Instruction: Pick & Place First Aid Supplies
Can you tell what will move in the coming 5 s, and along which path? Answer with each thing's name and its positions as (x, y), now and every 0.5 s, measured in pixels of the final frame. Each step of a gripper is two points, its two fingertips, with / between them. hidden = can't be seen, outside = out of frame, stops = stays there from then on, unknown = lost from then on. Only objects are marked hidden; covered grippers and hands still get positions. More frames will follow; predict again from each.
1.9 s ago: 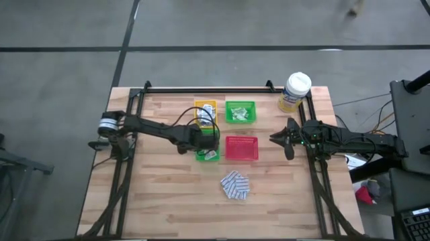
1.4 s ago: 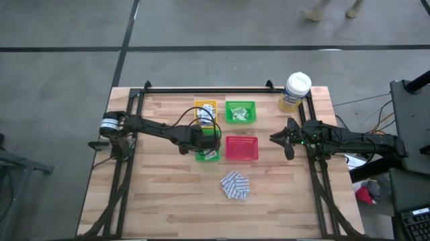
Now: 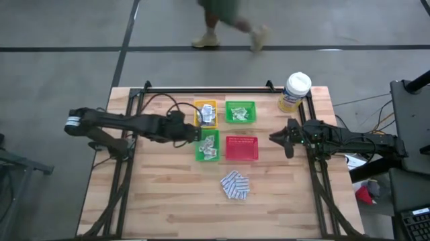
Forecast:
robot's left gripper: (188, 129)/(193, 129) (178, 137)/(182, 138) (173, 142)/(176, 144) (166, 130)/(168, 133) (163, 131)/(165, 134) (165, 135)/(166, 137) (167, 140)/(168, 144) (168, 146)/(167, 150) stops
robot's right gripper: (269, 139)/(269, 136) (268, 132)/(268, 130) (269, 129)/(269, 127) (272, 125)/(271, 123) (268, 129)/(267, 127) (263, 141)/(262, 139) (257, 158)/(256, 156) (249, 173)/(249, 171) (246, 182)/(246, 179) (244, 186)/(245, 183) (246, 184)/(248, 178)

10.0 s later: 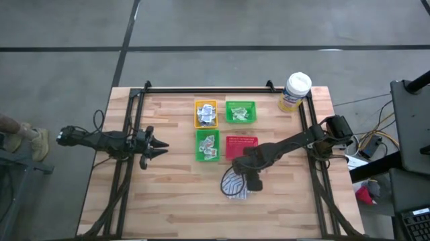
blue-striped white bandage packet: (245, 185) (245, 185) (245, 184) (245, 184) (245, 183) (249, 183) (253, 183) (255, 183) (256, 183) (256, 182) (258, 178)
blue-striped white bandage packet: (234, 177) (234, 177) (234, 177) (234, 177) (235, 177) (239, 175) (242, 174) stops
robot's right gripper: (247, 177)/(246, 170) (246, 181)/(244, 174) (248, 181)/(246, 174) (248, 180)/(247, 176) (248, 178)/(248, 177) (253, 177)/(253, 177) (261, 176)/(261, 176) stops

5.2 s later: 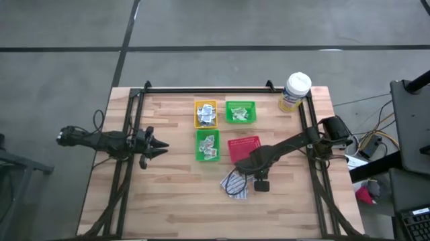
blue-striped white bandage packet: (259, 177) (263, 174) (259, 165) (247, 145) (247, 148) stops
robot's right gripper: (261, 177)/(261, 176) (266, 173)/(266, 173) (260, 166)/(260, 166) (246, 137)/(246, 137) (247, 144)/(247, 144) (247, 146)/(247, 146) (248, 146)/(248, 146) (246, 145)/(246, 145) (235, 146)/(235, 146) (233, 142)/(233, 142) (232, 140)/(232, 140)

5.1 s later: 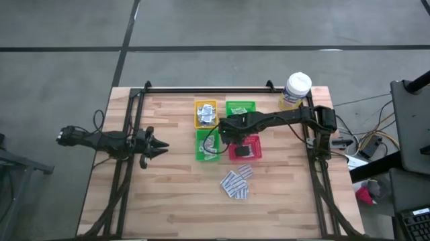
robot's right gripper: (232, 139)/(232, 139) (233, 140)/(233, 140) (241, 158)/(241, 158) (251, 180)/(251, 180) (260, 184)/(260, 184) (263, 185)/(264, 183) (261, 189)/(266, 181) (250, 177)/(259, 173) (248, 175)/(258, 173) stops

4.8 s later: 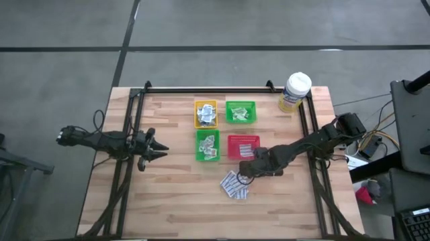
blue-striped white bandage packet: (246, 171) (246, 171) (246, 171) (246, 171) (245, 172) (244, 173) (244, 173) (245, 176) (247, 180) (248, 182) (247, 183)
robot's right gripper: (249, 173)/(258, 173) (250, 172)/(259, 173) (250, 173)/(259, 174) (249, 173)/(257, 174) (246, 174)/(255, 174) (248, 174)/(257, 174) (252, 174)/(261, 174) (251, 174)/(260, 175) (267, 180)/(277, 179) (269, 182)/(279, 180) (270, 183)/(279, 179)

